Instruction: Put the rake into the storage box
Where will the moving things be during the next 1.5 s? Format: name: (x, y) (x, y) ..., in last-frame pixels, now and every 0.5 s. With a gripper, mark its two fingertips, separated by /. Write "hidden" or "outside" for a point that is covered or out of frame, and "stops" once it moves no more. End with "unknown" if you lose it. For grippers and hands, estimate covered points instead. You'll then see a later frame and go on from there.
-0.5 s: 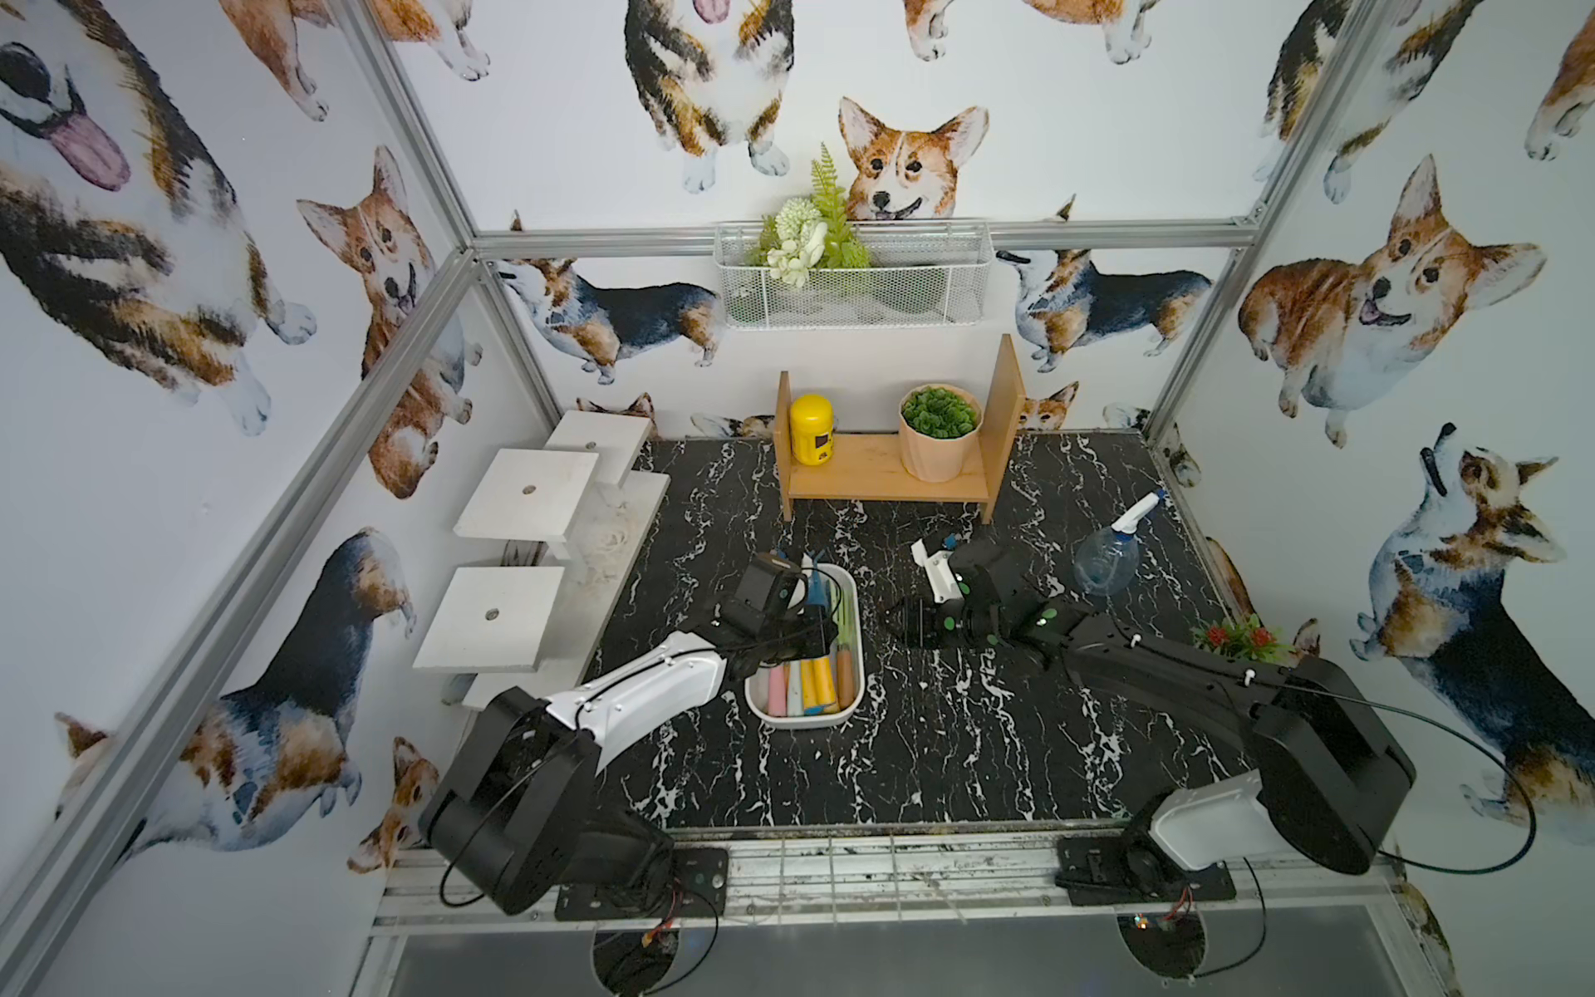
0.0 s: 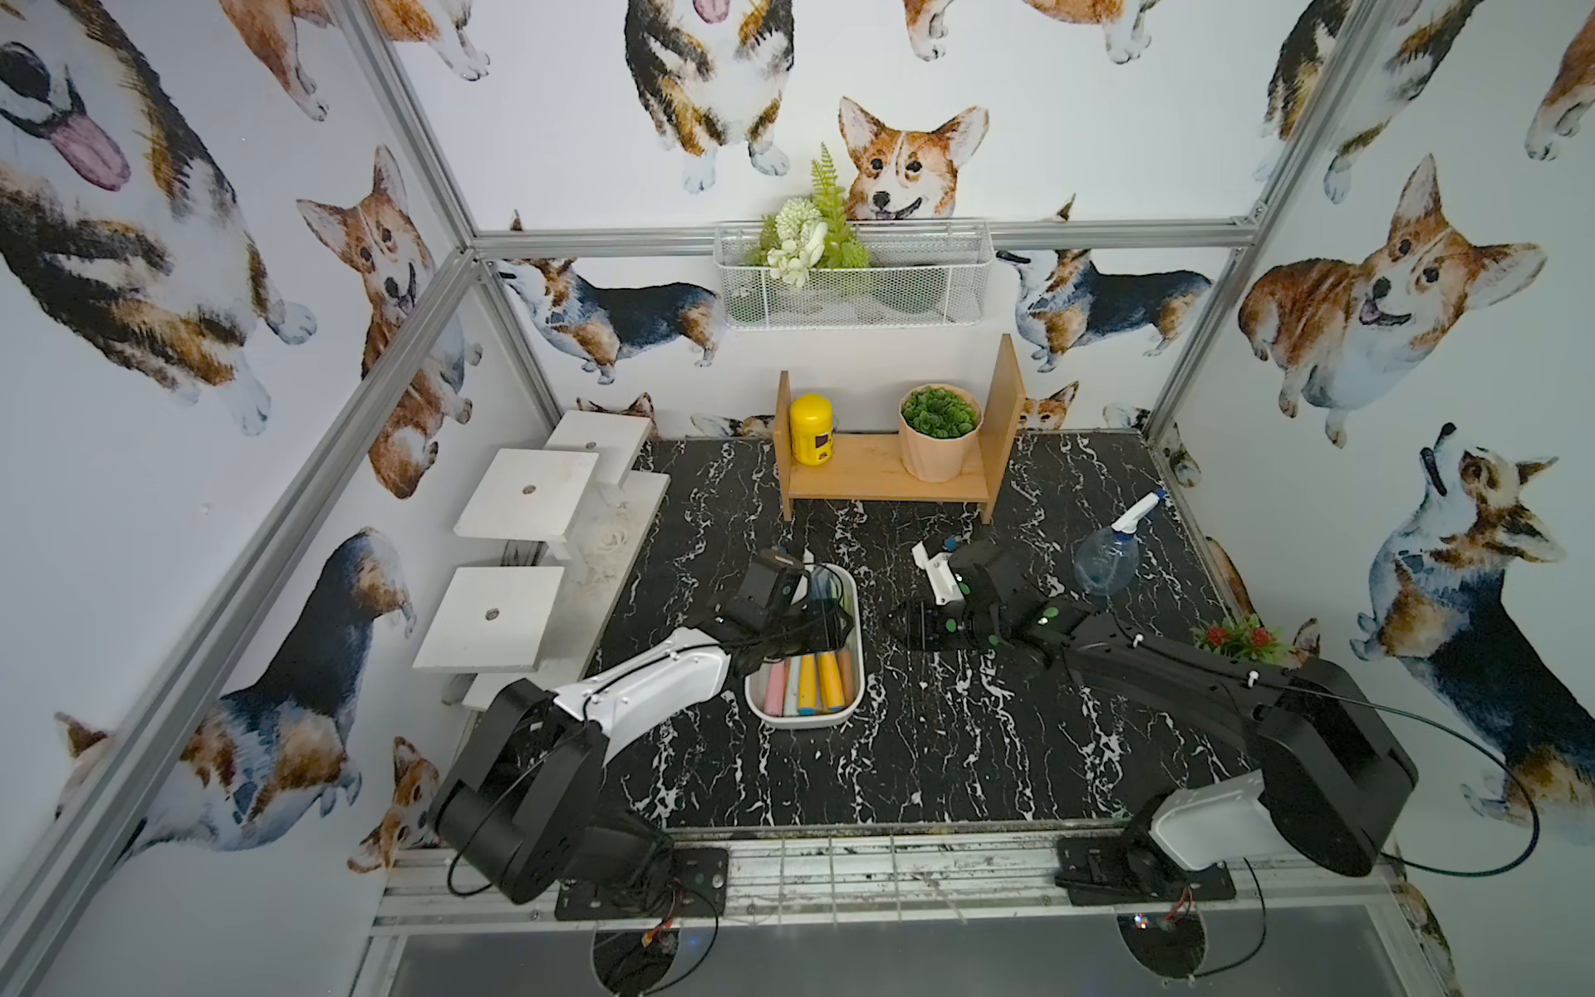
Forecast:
robot's left gripper: (822, 629)/(853, 622) (765, 591)/(817, 579) (684, 572)/(745, 555) (597, 595)/(657, 577)
robot's right gripper: (882, 623)/(905, 622) (895, 624)/(919, 625) (1005, 578)/(1032, 590) (1083, 580)/(1116, 595)

